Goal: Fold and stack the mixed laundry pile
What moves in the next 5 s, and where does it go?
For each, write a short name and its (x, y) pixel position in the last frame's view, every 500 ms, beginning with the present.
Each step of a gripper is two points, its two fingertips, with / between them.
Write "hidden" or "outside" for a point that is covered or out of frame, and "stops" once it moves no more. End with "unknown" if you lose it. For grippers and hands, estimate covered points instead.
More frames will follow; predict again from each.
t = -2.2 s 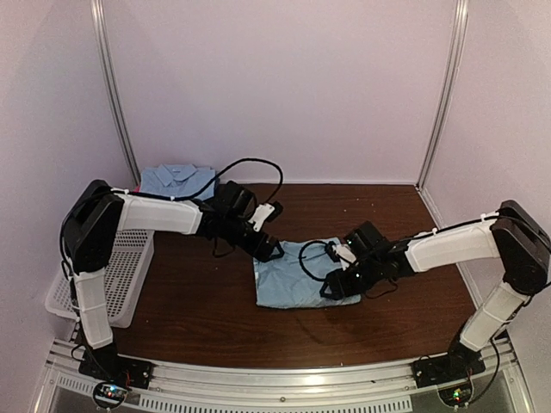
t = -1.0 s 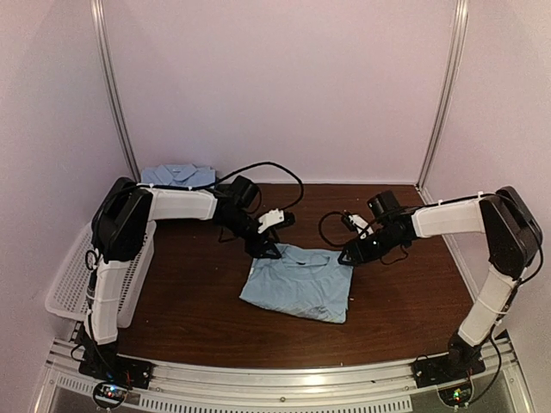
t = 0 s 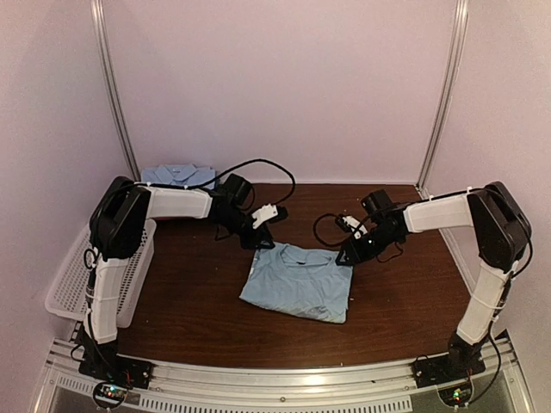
light blue T-shirt: (299, 282) (297, 282) (297, 278) (296, 273) (293, 269) (290, 267) (290, 267) (290, 265) (290, 261) stops
robot's left gripper: (271, 241)/(273, 247) (267, 252)/(267, 252) (260, 243)/(260, 244) (252, 246)/(252, 247) (249, 236)/(249, 236) (231, 233)/(240, 241) (237, 246)/(244, 248) (247, 257)/(248, 257) (233, 256)/(243, 257) (200, 222)/(223, 218) (191, 229)/(215, 221)
robot's right gripper: (337, 262)/(346, 259) (341, 255)/(341, 255) (338, 241)/(338, 241) (335, 235)/(335, 235) (329, 229)/(329, 229) (328, 235)/(337, 233) (327, 233)/(334, 232) (318, 253)/(325, 252) (319, 246)/(327, 245) (268, 257)/(278, 245) (247, 290)/(253, 278)

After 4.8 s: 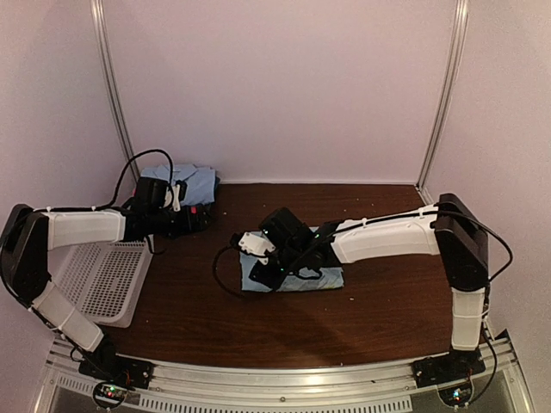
light blue T-shirt: (290, 261) (290, 261) (292, 257) (295, 254) (296, 253) (292, 253) (283, 244) (264, 223) (245, 203) (232, 183) (228, 167)
robot's left gripper: (191, 227)/(215, 220) (192, 229)/(215, 221) (201, 246)/(223, 237) (228, 254)/(248, 243) (241, 252)/(258, 236) (250, 255)/(262, 241) (258, 249)/(258, 249) (242, 202)/(243, 202) (228, 171)/(228, 172) (224, 159)/(225, 159) (223, 145)/(224, 145)
robot's right gripper: (251, 278)/(258, 266) (246, 297)/(252, 284) (253, 280)/(253, 280) (256, 260)/(256, 260) (253, 258)/(254, 257) (248, 250)/(249, 249) (249, 262)/(254, 252) (294, 236)/(320, 217) (308, 250)/(334, 231) stops

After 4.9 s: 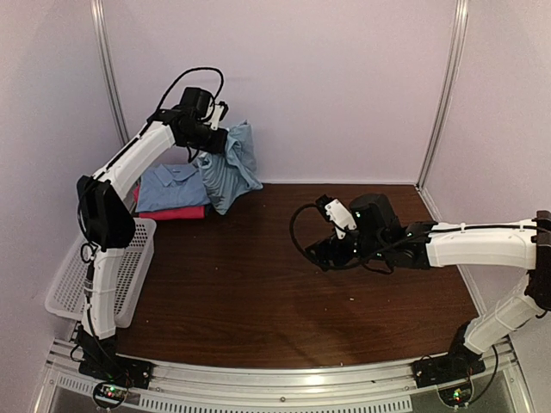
light blue T-shirt: (229, 169) (225, 161) (195, 169) (180, 177) (175, 181) stops
robot's left gripper: (223, 146)/(224, 146) (214, 138)/(215, 138) (176, 153)/(176, 153) (152, 173)/(153, 173) (131, 185)/(149, 178) (127, 187)/(146, 172) (130, 191)/(143, 170) (134, 191)/(142, 167) (127, 167)/(142, 147) (121, 133)/(142, 113) (141, 174)/(158, 154)
robot's right gripper: (307, 250)/(333, 232) (307, 251)/(333, 232) (304, 254)/(330, 235) (298, 255)/(324, 236) (297, 256)/(322, 237) (296, 257)/(322, 238) (297, 260)/(322, 241) stops

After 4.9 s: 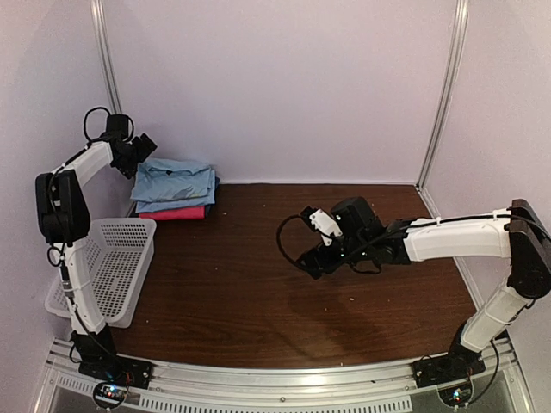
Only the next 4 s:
robot's left gripper: (137, 169)/(155, 148) (152, 176)/(166, 156) (153, 147)/(164, 127) (150, 145)/(169, 132) (155, 151)/(162, 148) (153, 169)/(158, 167) (144, 172)/(164, 165) (135, 113)/(161, 105) (201, 203)/(229, 211)
robot's right gripper: (298, 263)/(323, 243) (299, 264)/(324, 245) (298, 273)/(323, 253) (297, 272)/(322, 253) (297, 273)/(322, 254) (298, 274)/(323, 255) (301, 271)/(326, 251) (337, 209)/(367, 197) (368, 221)/(397, 216)

